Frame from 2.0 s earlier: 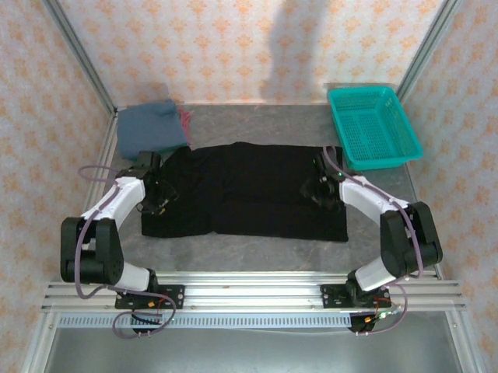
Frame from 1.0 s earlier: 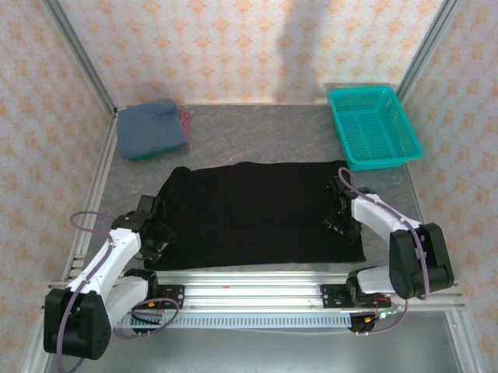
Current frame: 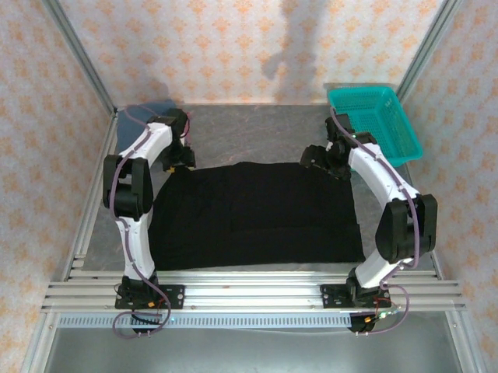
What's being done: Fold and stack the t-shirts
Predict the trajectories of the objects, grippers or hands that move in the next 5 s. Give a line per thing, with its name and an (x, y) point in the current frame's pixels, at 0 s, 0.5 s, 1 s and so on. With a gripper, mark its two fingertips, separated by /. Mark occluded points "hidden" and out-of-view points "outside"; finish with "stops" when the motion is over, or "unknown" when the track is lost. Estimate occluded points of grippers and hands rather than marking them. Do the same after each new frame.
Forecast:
black t-shirt: (254, 216) (254, 216) (255, 218) (258, 225) (258, 225) (258, 225) (258, 225) (258, 225) (257, 225) (256, 224) (255, 221)
robot's left gripper: (174, 170)/(189, 168) (182, 173)/(185, 173) (182, 168)/(182, 168) (202, 231)/(208, 233) (189, 198)/(210, 194) (193, 212)/(208, 208) (194, 215)/(208, 209) (197, 212)/(208, 207) (199, 209)/(199, 209) (180, 197)/(180, 197) (164, 198)/(164, 198)
robot's right gripper: (307, 164)/(332, 174) (307, 168)/(333, 177) (311, 165)/(335, 176) (312, 174)/(335, 186) (312, 174)/(335, 187) (311, 179)/(334, 191) (310, 178)/(333, 191) (310, 180)/(332, 192) (310, 181)/(332, 193) (311, 181)/(334, 193) (315, 157)/(337, 168)

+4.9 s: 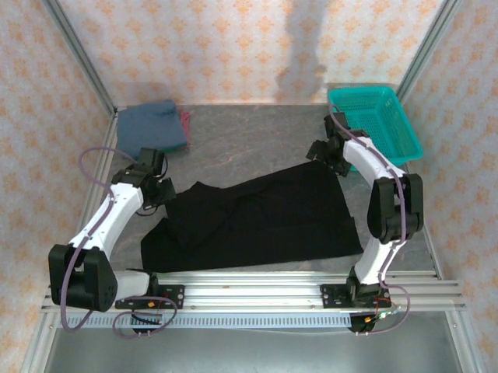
black t-shirt: (255, 221) (255, 220) (255, 220) (255, 220) (255, 220) (255, 220) (254, 217) (253, 213) (252, 211) stops
robot's left gripper: (164, 197)/(164, 197) (166, 202)/(166, 202) (167, 200)/(167, 200) (167, 191)/(167, 191) (166, 190)/(166, 190) (164, 190)/(164, 190) (163, 187)/(163, 187) (164, 166)/(164, 166) (163, 154)/(163, 154) (168, 140)/(168, 140) (174, 129)/(174, 129)
robot's right gripper: (314, 158)/(337, 169) (317, 151)/(333, 158) (323, 153)/(334, 158) (323, 151)/(332, 156) (320, 158)/(330, 162) (324, 160)/(324, 160) (327, 163)/(327, 163) (331, 151)/(331, 151) (332, 146)/(332, 146) stops

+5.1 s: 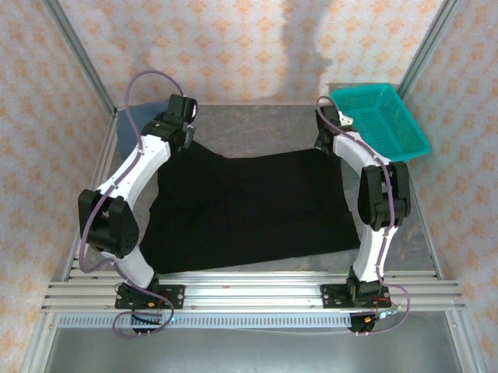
black t-shirt: (251, 207) (250, 209) (250, 215) (250, 224) stops
robot's left gripper: (174, 128)/(174, 128) (171, 133)/(171, 133) (166, 165)/(166, 165) (169, 191)/(169, 191) (177, 199)/(177, 199) (174, 203)/(174, 203) (171, 199)/(171, 199) (169, 197)/(169, 197) (168, 197)/(168, 197) (172, 206)/(172, 206) (175, 210)/(175, 210)
robot's right gripper: (334, 145)/(334, 145) (336, 148)/(336, 148) (340, 163)/(341, 163) (344, 176)/(345, 177) (345, 187)/(345, 187) (345, 193)/(345, 193) (342, 194)/(345, 196) (341, 196)/(341, 196) (345, 198)/(346, 198) (346, 202)/(347, 202) (335, 191)/(351, 205)

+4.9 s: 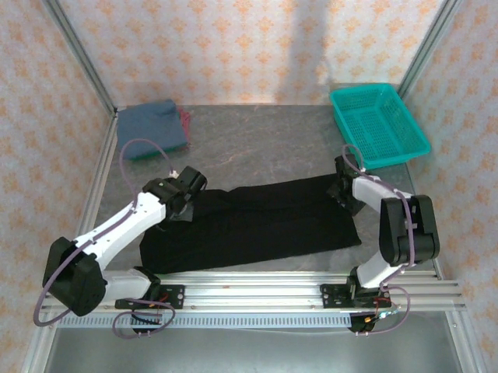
robot's left gripper: (174, 210)/(174, 210) (173, 200)/(173, 200) (173, 190)/(173, 190) (174, 180)/(174, 180) (177, 179)/(177, 179) (178, 179)/(178, 179) (171, 182)/(171, 182) (165, 204)/(165, 204) (167, 212)/(167, 212) (159, 213)/(167, 216) (137, 213)/(165, 203)
robot's right gripper: (337, 195)/(352, 207) (306, 175)/(317, 188) (241, 214)/(241, 214) (201, 214)/(201, 214) (194, 212)/(194, 212) (190, 204)/(190, 204) (198, 188)/(200, 190) (291, 175)/(298, 182) (305, 186)/(311, 192) (310, 188)/(316, 194) (313, 186)/(322, 193)

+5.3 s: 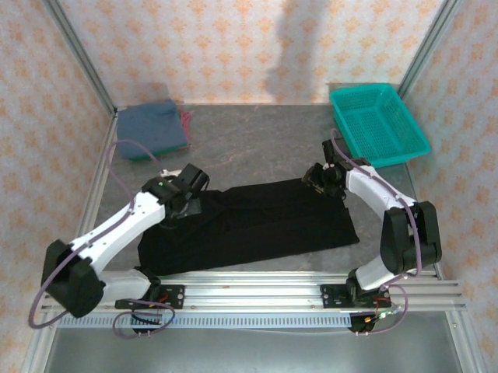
robot's left gripper: (167, 209)/(190, 204) (187, 198)/(200, 196) (194, 195)/(204, 195) (194, 197)/(200, 197) (195, 199)/(195, 199) (185, 198)/(194, 198) (191, 199)/(196, 198) (184, 196)/(194, 195) (186, 204)/(194, 204) (190, 208)/(193, 208) (197, 209)/(197, 209)
robot's right gripper: (307, 181)/(317, 188) (303, 193)/(313, 199) (305, 195)/(315, 202) (306, 198)/(316, 205) (307, 200)/(317, 206) stops

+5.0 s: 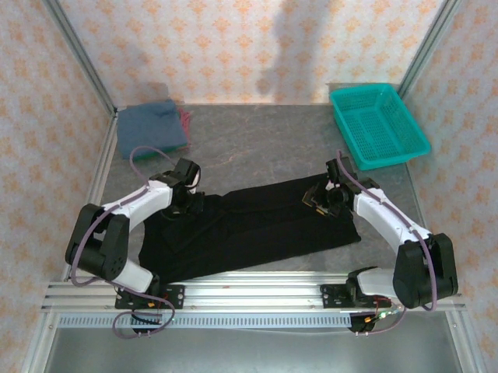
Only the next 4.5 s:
black t-shirt: (248, 228) (248, 228) (248, 228) (248, 226) (250, 205) (251, 192) stops
robot's left gripper: (197, 209)/(197, 209) (207, 224)/(207, 224) (211, 230)/(225, 233) (168, 225)/(177, 221) (174, 195)/(180, 192) (169, 158)/(186, 148) (181, 218)/(190, 210) (186, 216)/(193, 209) (190, 210)/(193, 207) (189, 207)/(189, 207)
robot's right gripper: (308, 202)/(318, 209) (307, 200)/(317, 207) (304, 197)/(315, 204) (286, 184)/(296, 190) (297, 175)/(306, 180) (290, 164)/(304, 173) (254, 172)/(270, 179) (246, 183)/(261, 190) (247, 188)/(262, 195) (252, 194)/(267, 200)

